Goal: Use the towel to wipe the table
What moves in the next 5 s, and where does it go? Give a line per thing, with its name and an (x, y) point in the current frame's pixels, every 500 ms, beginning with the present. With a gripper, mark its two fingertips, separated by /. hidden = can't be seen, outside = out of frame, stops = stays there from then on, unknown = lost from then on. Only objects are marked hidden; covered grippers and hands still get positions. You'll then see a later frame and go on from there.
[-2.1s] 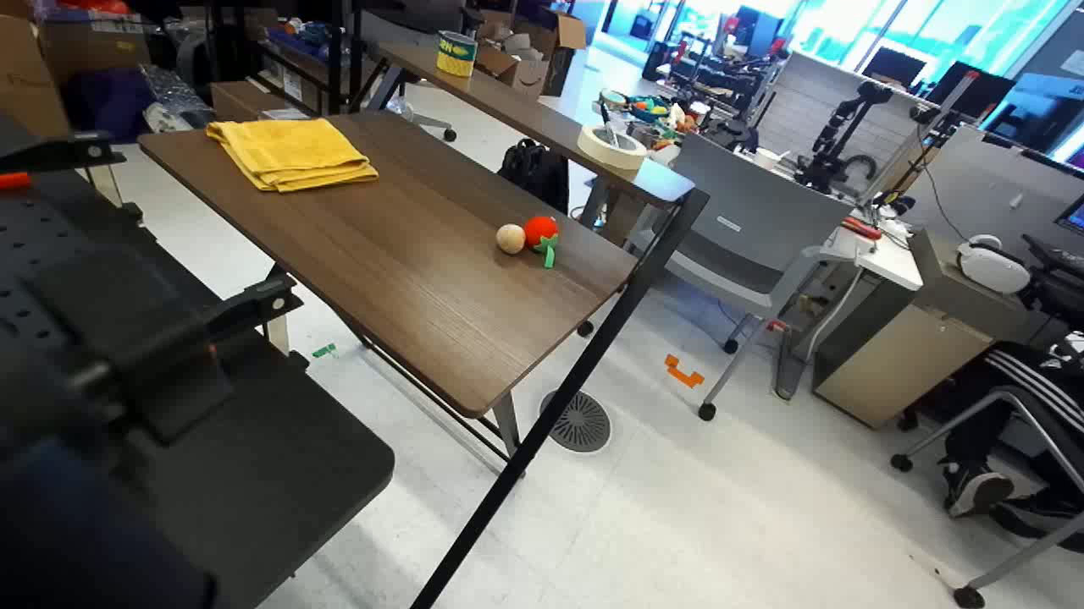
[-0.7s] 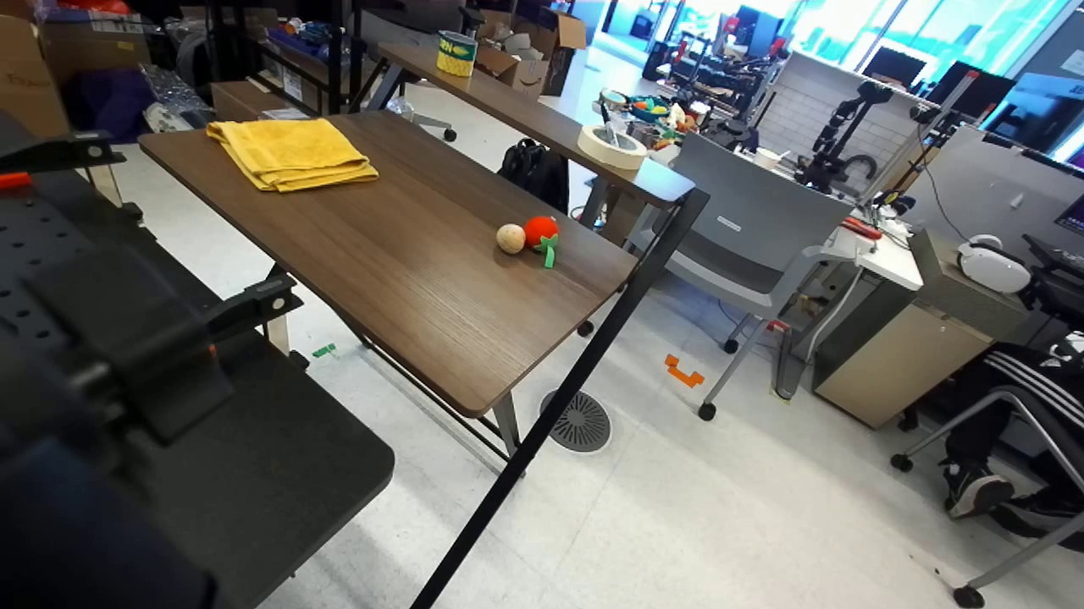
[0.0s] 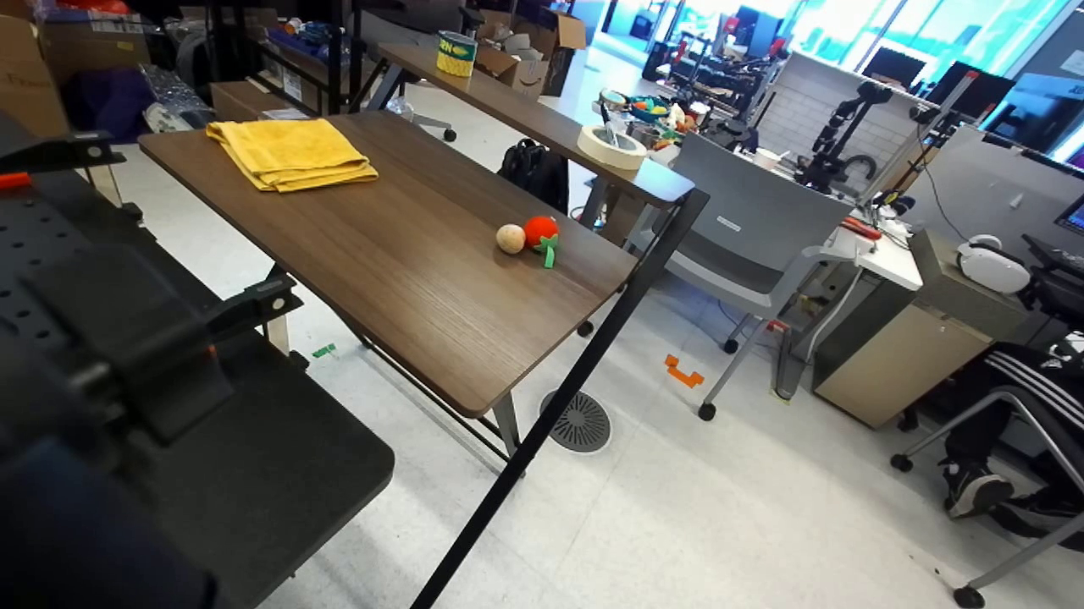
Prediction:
gripper: outside outside (152, 108)/(138, 76) (178, 146)/(171, 118) (205, 144)/(188, 94) (227, 106)/(199, 38) (236, 94)/(204, 21) (248, 40)/outside (239, 39)/outside (244, 49)/outside (231, 88)/(151, 34)

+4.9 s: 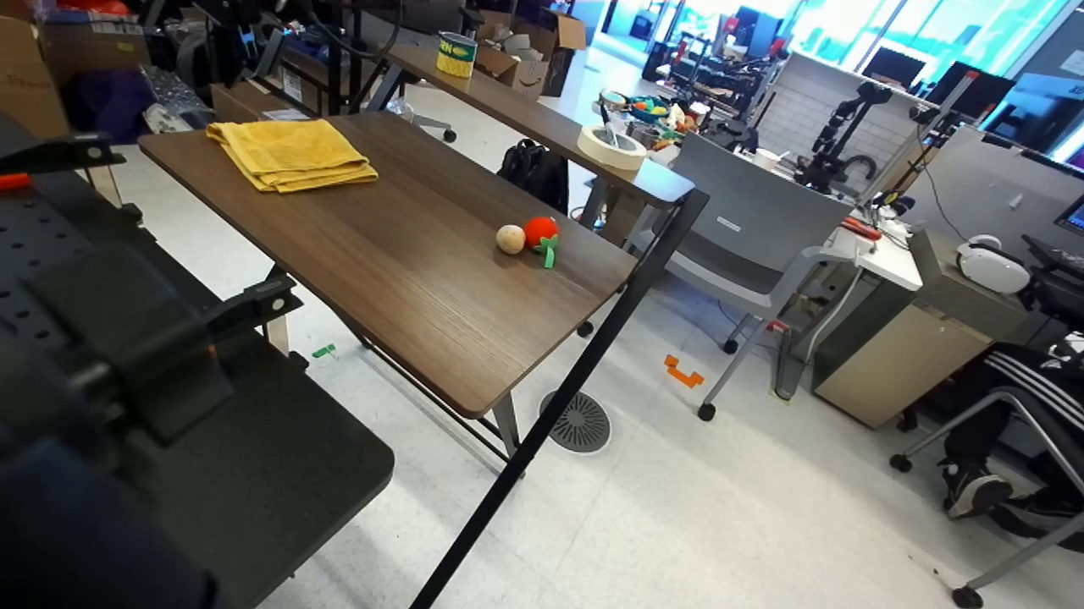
yellow towel: (291, 154) (291, 154) (291, 154) (291, 154) (291, 154) (291, 154) (291, 154) (291, 154) (300, 149) (343, 164) (354, 162)
gripper: (229, 81)/(151, 23) (272, 113)/(191, 82) (274, 113)/(193, 83) (274, 113)/(193, 83) (300, 126)/(228, 103) (291, 136)/(232, 116) (264, 129)/(203, 103) (282, 145)/(231, 123) (296, 161)/(257, 138) (339, 187)/(310, 161) (346, 182)/(318, 157)

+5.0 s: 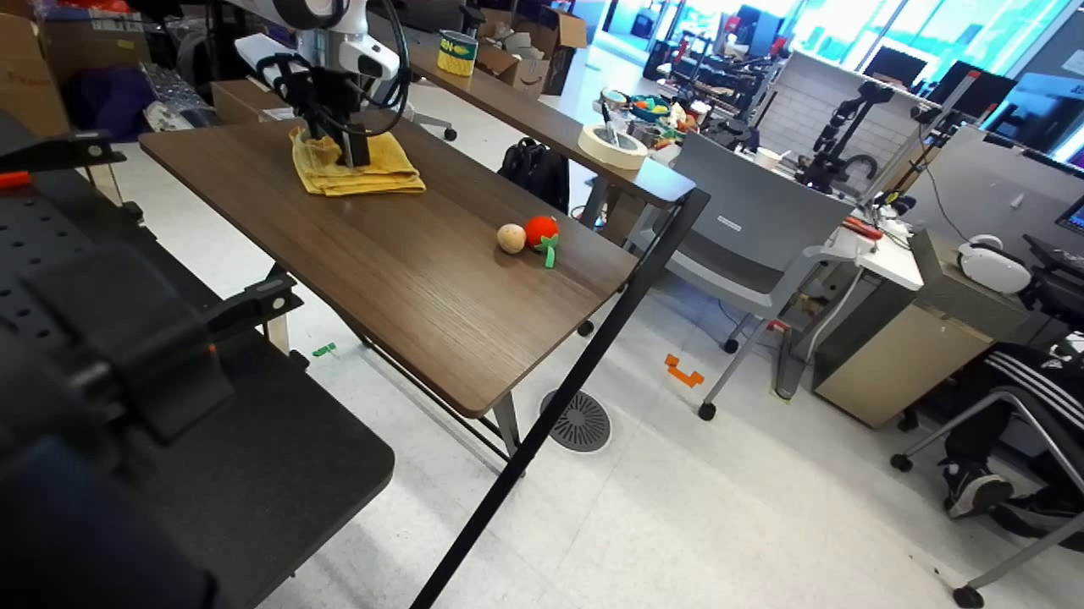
yellow towel: (354, 162) (424, 181) (408, 170) (367, 163) (391, 201) (405, 227) (332, 211) (329, 225) (402, 260) (335, 217) (283, 186)
gripper: (346, 182)/(318, 157) (420, 199)/(405, 177) (402, 186)/(384, 164) (344, 177)/(312, 155) (398, 221)/(366, 205) (403, 235)/(362, 221) (280, 215)/(223, 198) (332, 239)/(281, 222) (420, 285)/(376, 268) (334, 232)/(284, 214) (256, 195)/(202, 174)

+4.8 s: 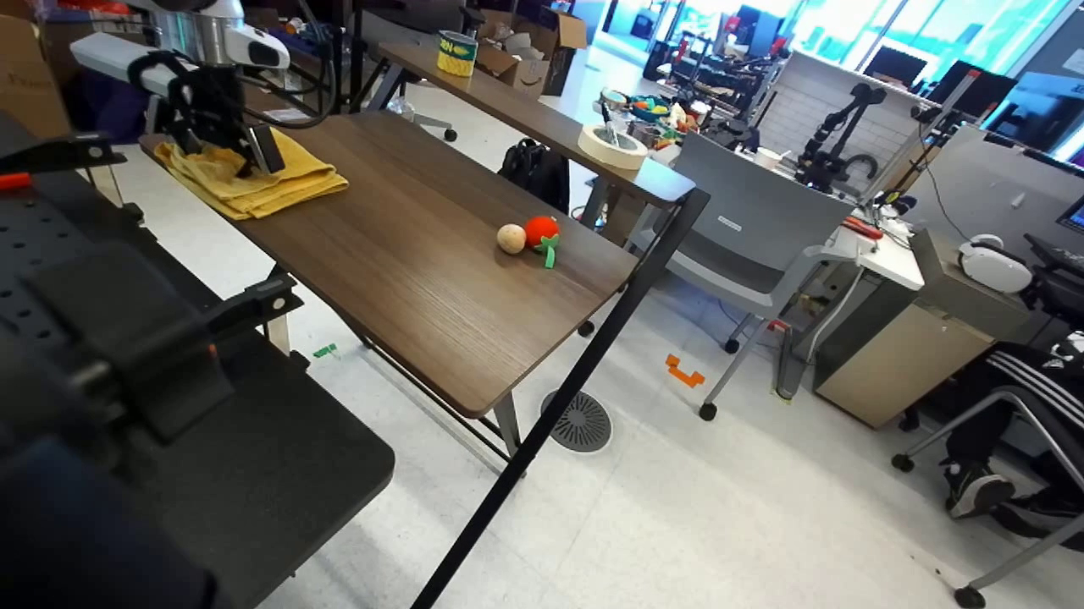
yellow towel: (249, 173) (333, 207) (422, 276) (353, 243) (260, 194) (220, 171) (240, 177) (261, 184) (343, 164) (362, 158) (358, 159)
gripper: (253, 195)/(197, 175) (331, 225)/(286, 205) (420, 284)/(382, 266) (390, 275)/(348, 255) (251, 214)/(194, 194) (228, 190)/(166, 172) (260, 212)/(207, 194) (243, 211)/(213, 194) (313, 163)/(310, 159) (351, 163)/(351, 163) (326, 161)/(308, 145)

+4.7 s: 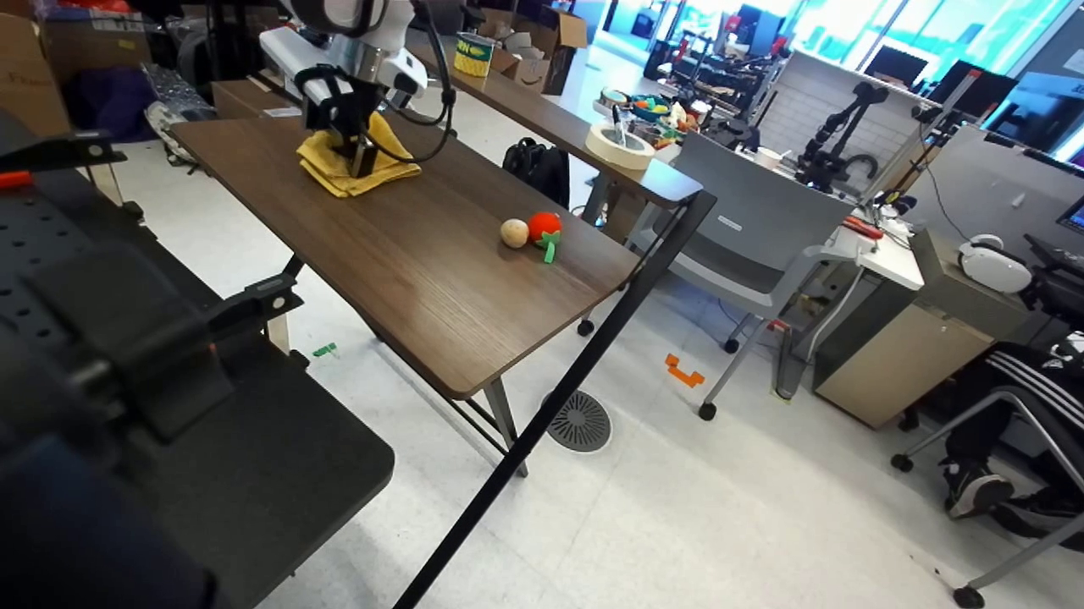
beige toy potato: (513, 232) (513, 232) (513, 232) (513, 232) (513, 232) (513, 232) (515, 229) (515, 230) (514, 227) (489, 203) (413, 142)
gripper: (331, 170)/(328, 167) (341, 156)/(315, 133) (437, 160)/(395, 136) (479, 236)/(449, 212) (507, 242)/(491, 211) (507, 241)/(498, 209) (503, 243)/(497, 213) (523, 240)/(518, 208) (517, 243)/(514, 225) (501, 227)/(499, 219) (433, 164)/(427, 156)

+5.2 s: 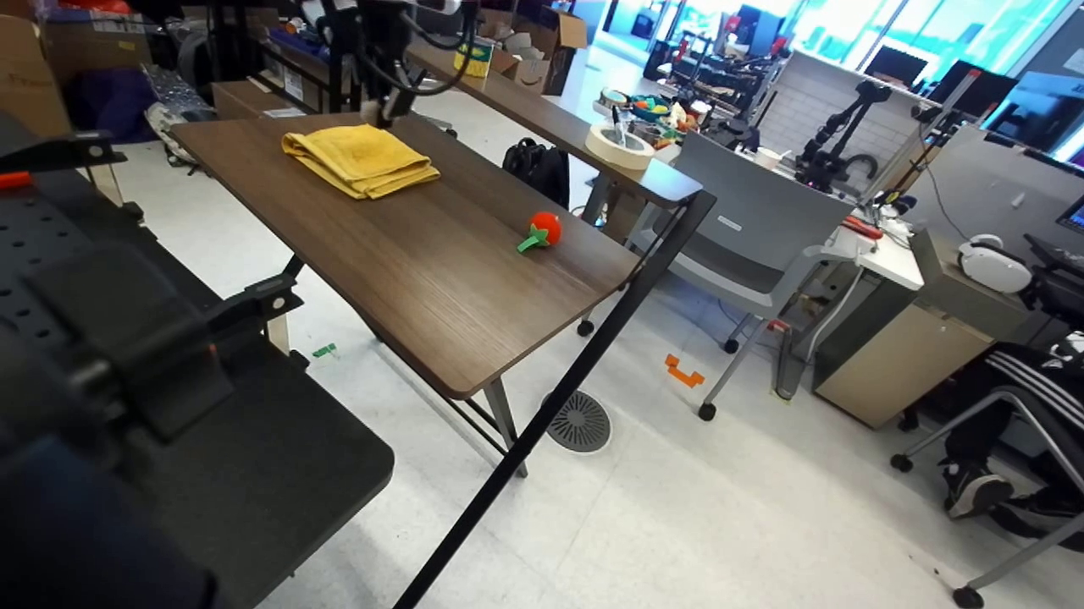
beige toy potato: (376, 113) (326, 119) (276, 125) (239, 132) (251, 135) stops
gripper: (387, 130)/(379, 122) (231, 80)/(218, 71) (217, 112)/(203, 107) (251, 144)/(237, 139) (286, 143)/(246, 130) (412, 121)/(374, 100) (510, 174)/(485, 151) (530, 219)/(521, 193) (528, 223)/(518, 197) (579, 212)/(564, 189) (544, 246)/(534, 222)

